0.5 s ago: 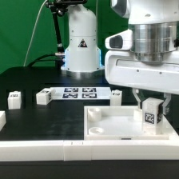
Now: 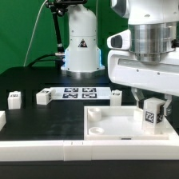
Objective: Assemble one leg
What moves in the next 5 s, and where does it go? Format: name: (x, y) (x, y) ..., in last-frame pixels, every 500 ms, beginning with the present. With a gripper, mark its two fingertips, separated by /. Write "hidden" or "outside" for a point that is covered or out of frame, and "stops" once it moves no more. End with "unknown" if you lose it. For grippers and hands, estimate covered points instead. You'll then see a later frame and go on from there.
gripper: (146, 109)/(161, 112) (137, 109)/(171, 111) (138, 112)/(171, 108) (140, 114)/(167, 107) (147, 112)/(159, 109) (145, 111)/(160, 110) (146, 109)/(160, 112) (147, 108)/(159, 113) (140, 107)/(170, 113) (138, 108)/(172, 110) (139, 111)/(169, 107)

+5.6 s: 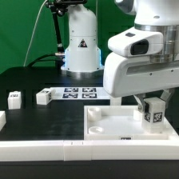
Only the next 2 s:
white table leg with marker tags: (154, 116) (154, 116) (149, 115) (135, 114) (138, 115)
white square tabletop: (125, 124) (124, 124) (120, 122) (109, 116) (112, 121)
gripper: (146, 111)/(159, 108) (146, 110)/(160, 109) (143, 108)/(158, 110) (132, 106)/(144, 111) (125, 104)/(151, 114)

